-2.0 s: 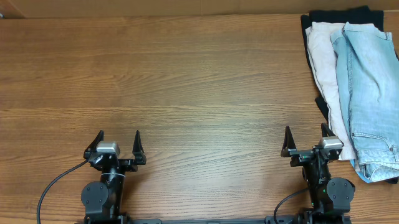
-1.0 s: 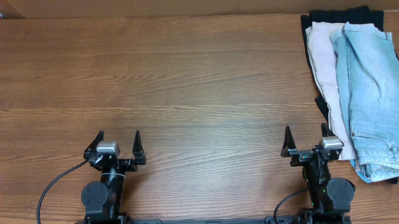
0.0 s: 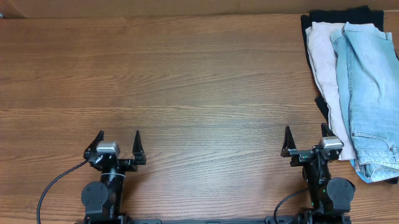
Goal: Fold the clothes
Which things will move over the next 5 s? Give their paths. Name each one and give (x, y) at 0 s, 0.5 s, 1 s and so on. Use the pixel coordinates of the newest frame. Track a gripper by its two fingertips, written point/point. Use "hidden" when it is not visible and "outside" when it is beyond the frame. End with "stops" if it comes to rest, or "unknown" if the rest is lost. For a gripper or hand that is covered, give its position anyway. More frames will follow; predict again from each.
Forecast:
light blue denim shorts: (369, 100) (369, 100) (369, 100) (369, 100) (369, 100) (369, 100) (369, 100) (369, 100) (369, 100) (356, 95) (294, 100)
robot's left gripper: (103, 131)/(137, 131) (103, 131)/(137, 131) (103, 131)/(137, 131) (109, 129)/(143, 133) (102, 103)/(138, 108) (118, 82)/(148, 85) (130, 79)/(158, 84) (130, 78)/(158, 83) (131, 79)/(158, 83) (130, 78)/(157, 83) (103, 73)/(132, 74)
robot's right gripper: (287, 128)/(321, 125) (287, 128)/(321, 125) (287, 128)/(321, 124) (286, 127)/(322, 121) (298, 101)/(336, 97) (289, 77)/(321, 78) (345, 88)/(369, 106) (346, 99)/(362, 113) (356, 105)/(356, 105) (348, 83)/(348, 83) (251, 70)/(251, 70)

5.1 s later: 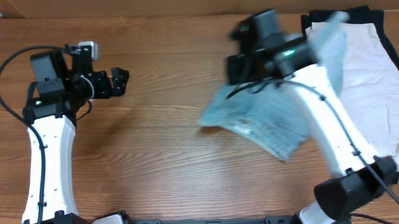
light blue denim shorts: (282, 101) (224, 104) (219, 103) (219, 103) (219, 103) (219, 103) (217, 101) (209, 92) stops
robot's left gripper: (97, 74)/(126, 73) (86, 77)/(116, 74) (104, 56)/(135, 59) (141, 42)/(167, 46) (156, 59)/(176, 61) (165, 57)/(168, 57) (160, 42)/(161, 42) (142, 15)/(142, 15) (119, 21)/(149, 24) outside/(182, 0) (140, 30)/(177, 41)
robot's right gripper: (227, 74)/(227, 74) (165, 121)/(178, 113) (214, 83)/(241, 84) (260, 71)/(287, 78) (265, 71)/(291, 76) (270, 71)/(287, 75) (270, 71)/(287, 74) (268, 74)/(287, 78) (259, 92)/(289, 98) (253, 95)/(283, 100) (266, 115)/(299, 124)

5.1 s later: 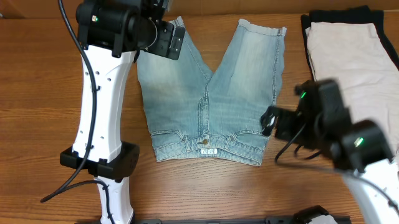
light blue denim shorts: (209, 93) (209, 93) (215, 98) (223, 104) (224, 104) (226, 105) (226, 105) (226, 104) (208, 100) (174, 105) (150, 118)
robot's left gripper: (138, 31)/(175, 42) (144, 38)/(178, 46) (149, 28)/(182, 36) (153, 13)/(185, 20) (191, 17)/(216, 27) (224, 34)/(244, 49) (254, 49)/(266, 62) (250, 63)/(253, 66) (218, 55)/(226, 63) (137, 70)/(157, 71) (112, 98)/(139, 94)
robot's right gripper: (260, 122)/(293, 130) (254, 139)/(276, 147) (250, 146)/(265, 152) (278, 156)/(279, 157) (280, 125)/(303, 139) (282, 114)/(305, 127) (282, 111)/(305, 124) (281, 110)/(302, 123) (280, 110)/(301, 122) (279, 97)/(300, 108) (247, 92)/(267, 98)

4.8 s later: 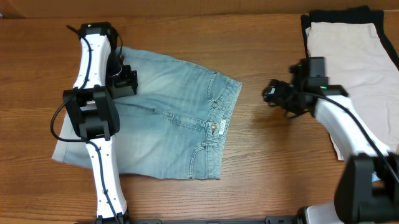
light blue denim shorts: (150, 118) (150, 118) (150, 118) (150, 118) (169, 108) (190, 97) (195, 95) stops
robot's left gripper: (114, 97)/(137, 93) (108, 85)/(135, 81) (77, 27)/(111, 20) (78, 22)/(111, 16) (87, 21)/(119, 16) (95, 23)/(131, 23) (77, 18)/(117, 13) (83, 58)/(126, 51) (93, 133)/(117, 108) (106, 166)/(119, 139) (112, 162)/(118, 141)
robot's right gripper: (260, 92)/(281, 100) (241, 90)/(260, 92) (234, 92)/(249, 90) (229, 86)/(240, 84) (246, 75)/(247, 75) (264, 47)/(276, 48) (273, 57)/(300, 66) (308, 95)/(342, 114) (279, 122)/(309, 139) (271, 132)/(299, 147) (260, 132)/(288, 143)

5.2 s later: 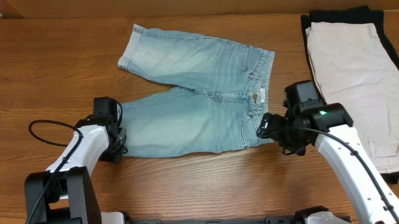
light blue denim shorts: (195, 95) (195, 95) (195, 95) (195, 95) (204, 93) (212, 108) (215, 108) (217, 104) (219, 102) stops
robot's left gripper: (115, 155)/(117, 148) (116, 152)/(116, 151) (116, 151)/(116, 151) (116, 151)/(116, 150) (104, 125)/(105, 125) (93, 116)/(93, 115) (120, 79)/(121, 78) (133, 68)/(134, 68) (138, 59)/(148, 51) (126, 63)/(153, 51) (135, 69)/(156, 64)
robot's right gripper: (257, 133)/(283, 145) (252, 139)/(272, 153) (256, 137)/(269, 147) (262, 141)/(262, 142) (281, 138)/(282, 138) (287, 158)/(288, 158) (290, 148)/(291, 149) (294, 122)/(295, 123) (297, 112)/(301, 116) (287, 103)/(311, 121) (266, 104)/(292, 117)

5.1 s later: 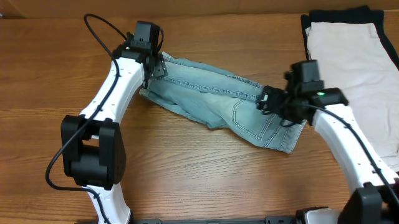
light blue denim shorts: (219, 102) (219, 102) (219, 102) (209, 109) (207, 110) stops
robot's left gripper: (135, 73)/(157, 68) (149, 64)/(150, 64) (156, 87)/(156, 87) (139, 111)/(139, 111) (132, 106)/(132, 106) (126, 99)/(134, 98) (130, 94)/(135, 93) (130, 105)/(138, 103) (131, 102)/(140, 99) (134, 97)/(134, 97) (121, 74)/(142, 66)
robot's right gripper: (256, 101)/(281, 110) (237, 109)/(258, 114) (238, 110)/(259, 115) (238, 111)/(259, 116) (240, 112)/(256, 115) (240, 111)/(256, 116) (237, 111)/(257, 116) stops

